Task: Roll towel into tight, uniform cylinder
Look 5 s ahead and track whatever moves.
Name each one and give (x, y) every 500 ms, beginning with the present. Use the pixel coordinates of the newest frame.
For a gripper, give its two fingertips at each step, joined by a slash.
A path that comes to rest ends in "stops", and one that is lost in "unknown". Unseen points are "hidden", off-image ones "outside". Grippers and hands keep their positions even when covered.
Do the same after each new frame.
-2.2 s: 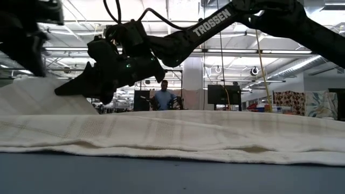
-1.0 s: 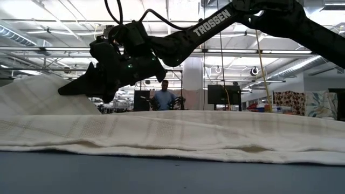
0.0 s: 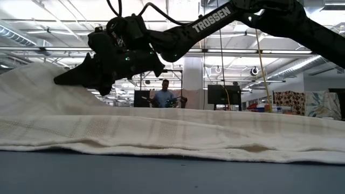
cream plaid towel: (151, 126) (149, 124) (158, 105) (170, 83) (156, 75) (137, 73) (163, 74) (143, 77) (166, 81) (180, 75) (180, 87)
robot's left gripper: outside outside (14, 36)/(13, 36) outside outside outside outside outside outside outside (153, 23)/(153, 24)
robot's right gripper: (57, 71)/(57, 72) (60, 71)/(60, 71) (108, 36)/(108, 36) outside outside outside outside outside outside outside (200, 40)/(200, 40)

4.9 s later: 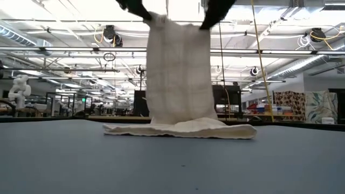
cream plaid towel: (180, 85) (181, 94) (183, 103) (176, 111) (178, 124) (171, 126) (171, 127) (176, 128) (178, 128) (178, 128) (182, 130)
robot's left gripper: (150, 19)/(150, 19) (158, 39)/(159, 39) (161, 57)/(161, 57) (159, 58)/(159, 58) (154, 58)/(159, 61) (156, 80)/(159, 78) (132, 118)/(130, 114) (126, 130)/(123, 128) (152, 109)/(150, 109) (161, 102)/(164, 102) (153, 139)/(156, 142)
robot's right gripper: (199, 31)/(199, 31) (206, 45)/(206, 45) (204, 72)/(205, 72) (212, 68)/(214, 69) (190, 93)/(191, 96) (212, 131)/(212, 131) (217, 134)/(217, 134) (213, 113)/(213, 113) (203, 111)/(203, 111) (204, 119)/(204, 119) (214, 130)/(214, 130)

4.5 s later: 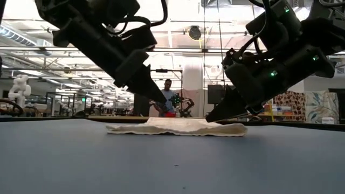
cream plaid towel: (178, 128) (182, 130) (185, 131) (182, 133) (180, 134) (178, 135) (176, 135) (175, 134) (175, 132) (175, 132) (179, 131)
robot's left gripper: (161, 102)/(164, 102) (153, 139)/(156, 142) (145, 140)/(145, 141) (151, 109)/(149, 103) (171, 74)/(170, 66) (204, 92)/(211, 92) (224, 97)/(231, 99) (231, 109)/(240, 113) (229, 129)/(243, 143) (232, 152)/(234, 155) (245, 152)/(246, 152)
robot's right gripper: (204, 119)/(204, 119) (214, 130)/(214, 130) (234, 138)/(234, 138) (262, 117)/(257, 118) (312, 116)/(280, 113) (294, 150)/(269, 145) (279, 149)/(275, 149) (270, 129)/(270, 129) (258, 115)/(258, 115) (255, 110)/(255, 110) (338, 146)/(291, 134)

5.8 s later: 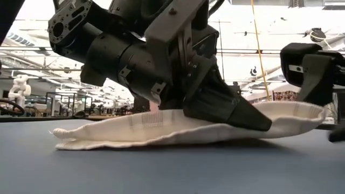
cream plaid towel: (189, 127) (189, 126) (189, 125) (189, 121) (189, 113) (186, 114) (186, 118) (192, 112) (206, 128) (219, 135) (221, 135)
robot's left gripper: (263, 137)/(263, 136) (265, 129)/(266, 128) (261, 137)/(274, 125) (192, 94)/(198, 97) (128, 88)/(123, 102) (113, 125)/(96, 161) (114, 136)/(110, 148) (108, 148)/(108, 148) (117, 115)/(116, 113) (137, 146)/(137, 145) (134, 149)/(135, 148)
robot's right gripper: (324, 136)/(285, 118) (293, 127)/(281, 122) (291, 124)/(290, 124) (269, 96)/(269, 96) (242, 81)/(242, 81) (235, 90)/(235, 90) (240, 103)/(240, 103) (288, 121)/(288, 121) outside outside outside

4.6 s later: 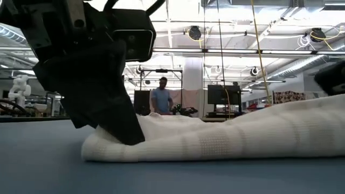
cream plaid towel: (221, 135) (221, 135) (224, 134) (222, 133) (209, 135) (203, 137) (204, 138) (206, 140) (208, 141) (217, 139) (210, 140)
robot's left gripper: (135, 148)/(135, 147) (137, 149)/(137, 148) (137, 149)/(137, 148) (154, 137)/(159, 131) (152, 86)/(154, 53) (163, 59)/outside (147, 138)/(123, 177) (141, 171)/(142, 185) (132, 163)/(134, 162) (148, 160)/(150, 158) (136, 164)/(140, 160)
robot's right gripper: outside outside outside/(319, 129) outside/(318, 155) outside outside outside outside outside outside/(327, 128) outside/(339, 168)

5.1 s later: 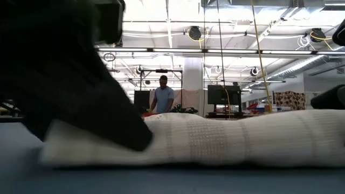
cream plaid towel: (208, 140) (183, 136) (186, 134) (186, 134) (188, 130) (193, 126) (196, 126) (195, 129) (198, 132) (184, 128) (185, 135)
robot's left gripper: (126, 168)/(130, 162) (143, 33)/outside (151, 105)/(142, 102) (147, 153)/(146, 181) (145, 166)/(147, 166) (169, 149)/(172, 145) (162, 162)/(165, 159) (156, 171)/(159, 168) (151, 169)/(163, 157) (170, 24)/outside (177, 101)/(192, 95)
robot's right gripper: outside outside (340, 155)/(337, 157) outside/(342, 160) outside outside outside outside/(335, 138) outside outside outside

